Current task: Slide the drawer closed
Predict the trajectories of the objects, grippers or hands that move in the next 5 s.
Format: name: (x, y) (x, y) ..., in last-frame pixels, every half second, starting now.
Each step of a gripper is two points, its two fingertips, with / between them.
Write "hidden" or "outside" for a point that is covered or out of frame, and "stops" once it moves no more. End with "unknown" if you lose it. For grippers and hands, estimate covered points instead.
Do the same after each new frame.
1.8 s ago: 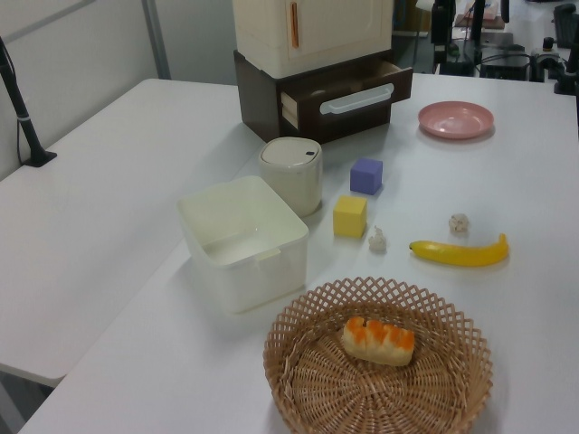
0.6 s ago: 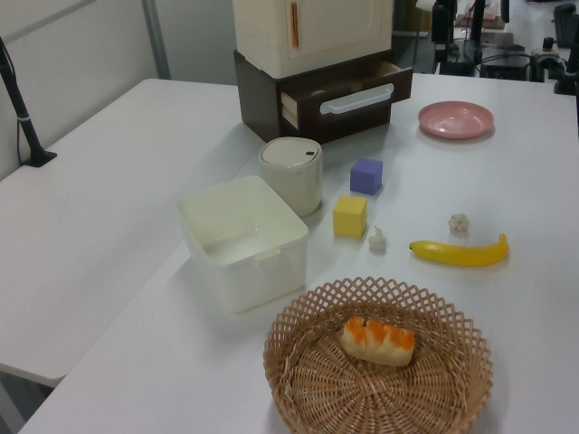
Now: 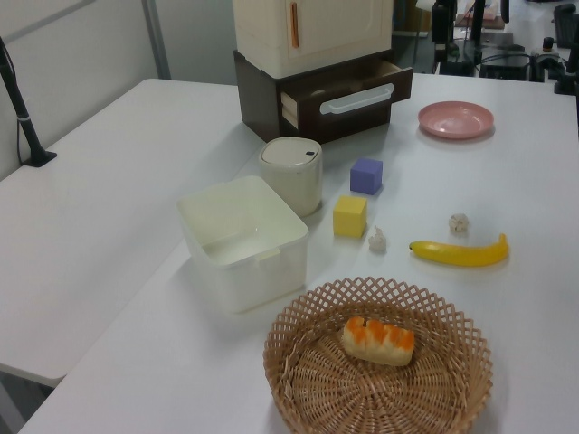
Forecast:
gripper: (447, 42)/(441, 60) (447, 42)/(441, 60) (447, 43)/(440, 61) (437, 40)/(426, 57) (433, 51)/(427, 62) (429, 59)/(429, 60) (425, 68)/(425, 69) (407, 88)/(407, 88) (386, 114)/(385, 114) (369, 122)/(369, 122) (362, 127)/(361, 127)

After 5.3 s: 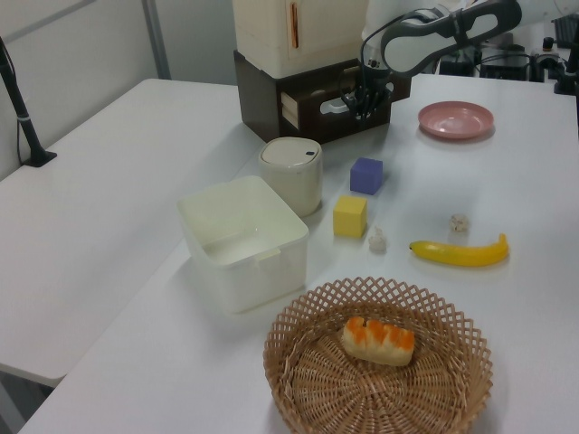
dark brown drawer with white handle: (345, 93) (340, 89) (333, 84) (329, 81) stops
gripper: (359, 125)/(358, 126) (355, 121)/(354, 121) (345, 120)/(345, 120) (342, 115)/(342, 115) (340, 111)/(340, 111) (340, 110)/(340, 110) (336, 112)/(336, 112) (351, 132)/(351, 132) (401, 102)/(400, 103) (432, 70)/(431, 71) (440, 62)/(432, 73)

